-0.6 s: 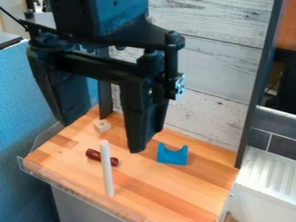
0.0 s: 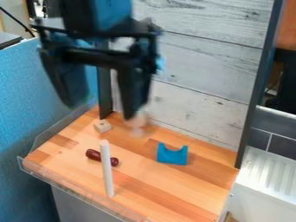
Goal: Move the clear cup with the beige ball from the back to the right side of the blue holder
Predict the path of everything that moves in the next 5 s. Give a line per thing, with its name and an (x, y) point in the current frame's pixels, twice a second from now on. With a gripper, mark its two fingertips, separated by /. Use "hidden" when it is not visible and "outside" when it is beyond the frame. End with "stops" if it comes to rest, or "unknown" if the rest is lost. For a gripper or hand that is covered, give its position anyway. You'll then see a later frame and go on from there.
black robot gripper: (73, 108)/(129, 119) (83, 98)/(130, 105) (92, 88)/(131, 91) (107, 94)/(143, 98) (114, 103)/(145, 107) (107, 98)/(137, 101) (110, 102)/(138, 105) (114, 106)/(141, 108) (118, 111)/(144, 114) (119, 115)/(143, 117) (119, 118)/(142, 120)

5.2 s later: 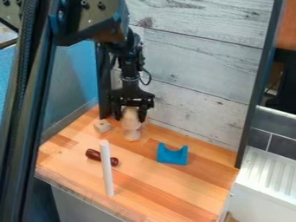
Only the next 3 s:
clear cup with beige ball: (131, 123) (147, 119) (164, 120) (184, 130) (204, 140) (200, 151) (196, 162)
black robot gripper: (119, 120)/(142, 122) (133, 115)/(158, 118) (149, 116)/(176, 120) (169, 125)/(197, 131) (188, 133)/(217, 142) (186, 141)/(215, 150) (184, 149)/(213, 158)

